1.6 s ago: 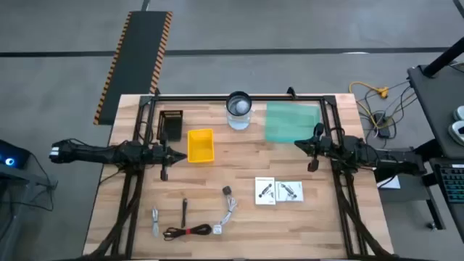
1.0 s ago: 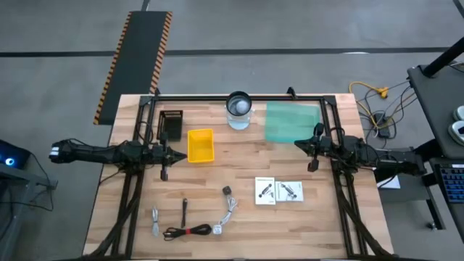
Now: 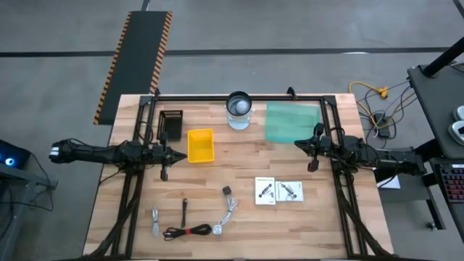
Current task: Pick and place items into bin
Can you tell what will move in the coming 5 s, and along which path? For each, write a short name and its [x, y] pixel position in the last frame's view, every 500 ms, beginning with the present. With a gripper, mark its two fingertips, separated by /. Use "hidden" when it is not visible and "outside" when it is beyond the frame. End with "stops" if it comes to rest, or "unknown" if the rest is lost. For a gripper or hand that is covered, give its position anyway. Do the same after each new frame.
robot's left gripper: [187, 157]/[187, 157] [187, 157]/[187, 157] [187, 157]/[187, 157] [187, 157]/[187, 157] [187, 157]/[187, 157] [187, 157]/[187, 157] [187, 157]/[187, 157] [187, 157]/[187, 157] [187, 157]/[187, 157] [187, 155]/[187, 155] [186, 146]/[186, 146]

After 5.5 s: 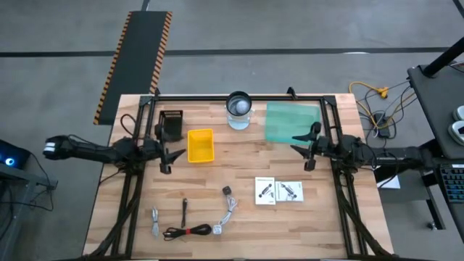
white booklet with green edge: [289, 191] [289, 191] [289, 191] [289, 191] [289, 191] [289, 191] [289, 191] [287, 187] [282, 178] [278, 169] [274, 159]
robot's left gripper: [186, 139]/[188, 150] [187, 136]/[189, 148] [191, 136]/[193, 148] [199, 141]/[201, 152] [206, 139]/[208, 151] [209, 139]/[211, 150] [209, 139]/[211, 151] [209, 139]/[211, 151] [209, 139]/[211, 151] [209, 139]/[211, 151] [225, 134]/[229, 144]
robot's right gripper: [289, 145]/[291, 138] [286, 157]/[286, 147] [284, 181]/[282, 172] [290, 204]/[289, 194] [292, 206]/[291, 197] [290, 206]/[289, 197] [290, 204]/[289, 196] [290, 200]/[290, 200] [286, 195]/[286, 195] [273, 169]/[273, 168] [269, 150]/[269, 150]

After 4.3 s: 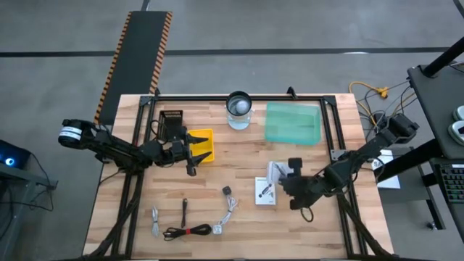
white booklet with green edge: [280, 173] [276, 164] [272, 154] [268, 144] [261, 141] [254, 138] [236, 136] [211, 136] [200, 137] hidden hidden
robot's left gripper: [208, 139]/[211, 151] [217, 138]/[220, 148] [237, 135]/[240, 145] [251, 139]/[254, 150] [257, 141]/[260, 148] [255, 139]/[255, 141] [225, 135]/[226, 137] [207, 132]/[207, 134] [195, 137]/[196, 139] stops
robot's right gripper: [278, 180]/[278, 180] [269, 158]/[270, 158] [266, 149]/[266, 149] stops

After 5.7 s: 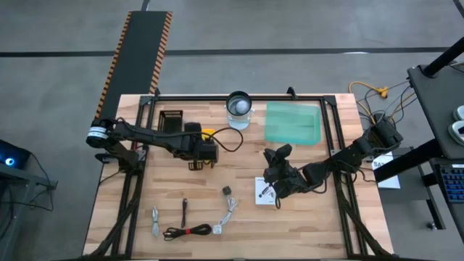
white instruction booklet: [265, 191] [265, 191] [265, 191] [265, 191] [265, 191] [265, 191] [267, 190] [264, 188] [264, 186] [264, 183] [260, 178]
robot's left gripper: [199, 140]/[199, 148] [201, 145]/[201, 155] [210, 148]/[209, 158] [209, 148]/[208, 158] [209, 148]/[208, 158] [209, 148]/[209, 158] [210, 148]/[209, 158] [215, 148]/[214, 158] [245, 162]/[240, 171] [251, 169]/[246, 177] [255, 173]/[250, 181]
robot's right gripper: [264, 151]/[265, 149] [264, 151]/[265, 149] [260, 171]/[259, 168] [282, 198]/[279, 196] [277, 203]/[272, 198] [277, 198]/[271, 194] [278, 198]/[276, 197] [270, 195]/[270, 195] [269, 196]/[269, 196] [269, 196]/[269, 196] [264, 189]/[264, 189]

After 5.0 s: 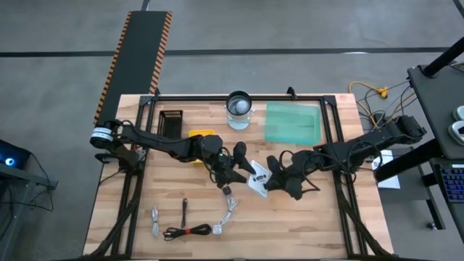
white instruction booklet: [260, 178] [258, 178] [252, 172] [236, 156] [220, 141] [208, 147] [205, 150] [202, 148] [202, 147] [202, 144] [202, 143]
robot's left gripper: [255, 173]/[250, 181] [255, 176]/[251, 181] [251, 174]/[250, 175] [232, 146]/[232, 146] [218, 142]/[218, 143] [211, 147]/[211, 148] [208, 150]/[207, 151] [201, 149]/[201, 149] [201, 143]/[201, 144] [205, 140]/[204, 141] [205, 140]/[203, 142]
robot's right gripper: [264, 190]/[264, 190] [263, 188]/[262, 188] [261, 183]/[260, 181] [260, 169]/[258, 163] [259, 162]/[259, 156] stops

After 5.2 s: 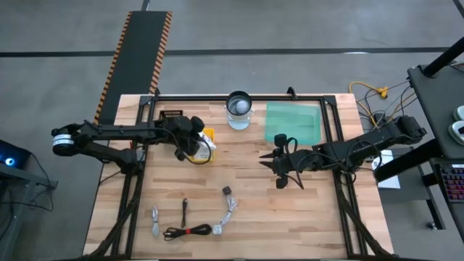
robot's left gripper: [204, 140]/[203, 142] [205, 137]/[202, 143] [205, 138]/[201, 146] [199, 148]/[195, 156] [207, 136]/[206, 145] [216, 150]/[215, 159] [224, 186]/[220, 194] [229, 185]/[225, 194] [230, 186]/[227, 195] [231, 187]/[228, 196] [234, 186]/[231, 194]

